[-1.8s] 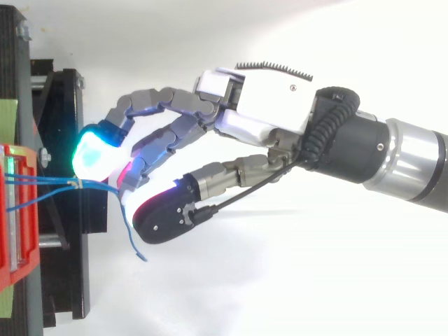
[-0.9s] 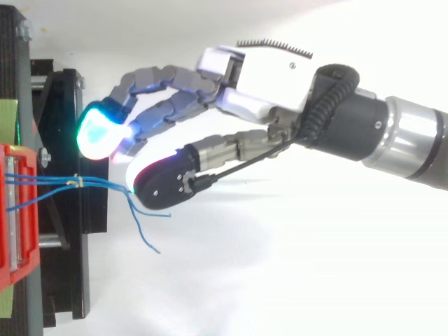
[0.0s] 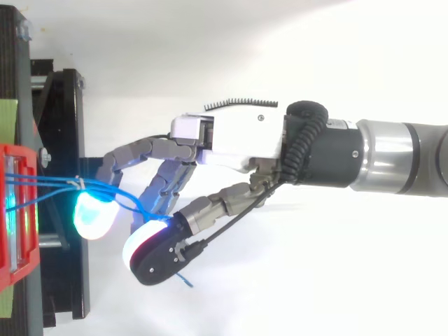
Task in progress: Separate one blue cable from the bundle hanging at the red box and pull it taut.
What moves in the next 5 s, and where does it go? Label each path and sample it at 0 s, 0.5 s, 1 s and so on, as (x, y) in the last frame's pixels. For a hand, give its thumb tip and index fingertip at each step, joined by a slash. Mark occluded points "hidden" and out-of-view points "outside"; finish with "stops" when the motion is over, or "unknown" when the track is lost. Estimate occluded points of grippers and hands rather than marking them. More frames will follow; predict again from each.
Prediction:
blue cable: (118, 190) (137, 182) (148, 162) (151, 162) (150, 179) (153, 185) (155, 191) (154, 196) (152, 199) (155, 198) (158, 197)
blue cable: (106, 189) (123, 178) (133, 162) (136, 161) (136, 179) (150, 187) (159, 193) (159, 199) (159, 203) (160, 202) (162, 200)
blue cable: (106, 196) (123, 180) (134, 165) (141, 163) (141, 183) (146, 194) (148, 202) (148, 207) (150, 213) (152, 214) (154, 215)
yellow cable tie: (78, 184) (80, 174) (78, 162) (78, 164) (78, 182) (83, 189) (86, 195) (88, 199) (91, 202) (94, 202) (98, 203)
robot hand: (131, 272)/(90, 239) (137, 238)/(96, 210) (141, 197)/(109, 176) (132, 206)/(115, 185) (124, 219)/(115, 205) (131, 232)/(119, 214) (133, 237)/(121, 221) (132, 237)/(122, 227) (136, 245)/(125, 232) (137, 244)/(128, 232) (143, 250)/(131, 232)

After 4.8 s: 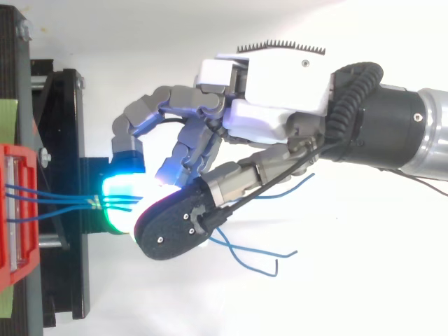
blue cable: (157, 197) (159, 196) (161, 195) (161, 196) (162, 191) (163, 173) (164, 154) (165, 140) (169, 132) (166, 131) (164, 138)
blue cable: (161, 201) (163, 198) (164, 196) (167, 197) (167, 193) (166, 176) (165, 157) (164, 144) (164, 136) (161, 135) (161, 144)
blue cable: (154, 215) (155, 216) (155, 216) (155, 217) (155, 211) (154, 195) (155, 179) (157, 169) (159, 181) (153, 183) (154, 185)
yellow cable tie: (95, 202) (102, 203) (107, 204) (108, 204) (111, 200) (113, 185) (111, 168) (111, 160) (115, 178) (117, 181) (119, 183)
robot hand: (137, 244)/(129, 232) (151, 260)/(135, 231) (160, 272)/(140, 230) (152, 261)/(139, 231) (156, 258)/(142, 225) (161, 243)/(145, 208) (147, 207)/(141, 189) (146, 197)/(139, 176) (154, 198)/(137, 171) (141, 170)/(136, 168) (136, 165)/(137, 174)

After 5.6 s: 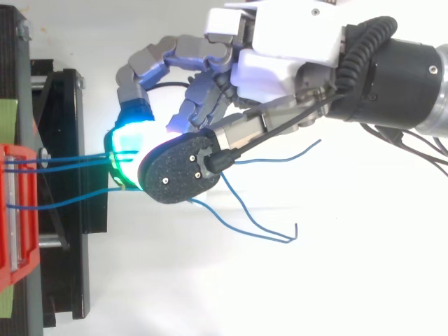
blue cable: (167, 150) (168, 153) (167, 152) (162, 153) (162, 154) (161, 155) (162, 156) (166, 157) (169, 158) (177, 160) (170, 164)
blue cable: (164, 159) (170, 157) (168, 158) (161, 160) (163, 161) (164, 162) (166, 164) (167, 167) (169, 170) (169, 172) (166, 177)
blue cable: (155, 190) (157, 194) (157, 193) (155, 195) (155, 195) (155, 195) (150, 197) (121, 203) (93, 210) (89, 208) (95, 206)
yellow cable tie: (121, 186) (121, 188) (121, 188) (121, 188) (121, 188) (122, 188) (121, 190) (115, 196) (109, 203) (114, 199) (120, 199)
robot hand: (141, 187)/(140, 186) (157, 217)/(141, 186) (145, 192)/(140, 187) (150, 210)/(141, 188) (146, 201)/(140, 188) (143, 193)/(140, 189) (141, 187)/(140, 189) (144, 189)/(141, 191) (147, 191)/(142, 193) (148, 193)/(143, 194) (148, 195)/(142, 196)

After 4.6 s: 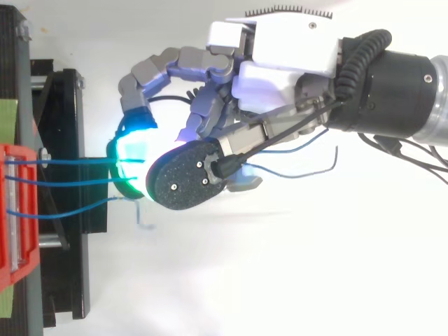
blue cable: (179, 160) (168, 165) (161, 165) (154, 167) (155, 167) (158, 167) stops
blue cable: (169, 172) (165, 178) (161, 180) (160, 183) (160, 189) stops
robot hand: (148, 193)/(143, 195) (148, 195)/(142, 196) (165, 230)/(144, 195) (154, 212)/(145, 197) (158, 217)/(144, 197) (149, 195)/(143, 196) (142, 173)/(142, 196) (143, 179)/(142, 196) (142, 187)/(142, 196) (143, 187)/(143, 196) (143, 183)/(144, 196)

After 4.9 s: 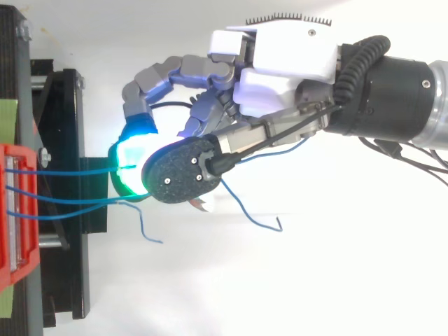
blue cable: (160, 165) (161, 165) (162, 165) (159, 166) (160, 167) (162, 167) (163, 177) (172, 170) (184, 134) (186, 119) (186, 123)
blue cable: (161, 190) (166, 188) (169, 187) (167, 186) (166, 187) (161, 189) (156, 199) (121, 213) (83, 217) (84, 212) (81, 211)
blue cable: (97, 207) (97, 207) (97, 207) (97, 207) (97, 207) (97, 207) (97, 208) (88, 226) (86, 240) (91, 236) (90, 238)
yellow cable tie: (118, 201) (117, 201) (117, 202) (117, 202) (117, 202) (118, 202) (120, 202) (116, 222) (116, 237) (121, 229) (119, 232)
robot hand: (143, 186)/(143, 197) (140, 171)/(144, 196) (137, 160)/(146, 195) (142, 167)/(147, 196) (144, 181)/(146, 197) (143, 189)/(147, 197) (150, 202)/(152, 206) (188, 193)/(185, 194) (230, 150)/(221, 152) (224, 135)/(216, 136) (223, 136)/(216, 136)

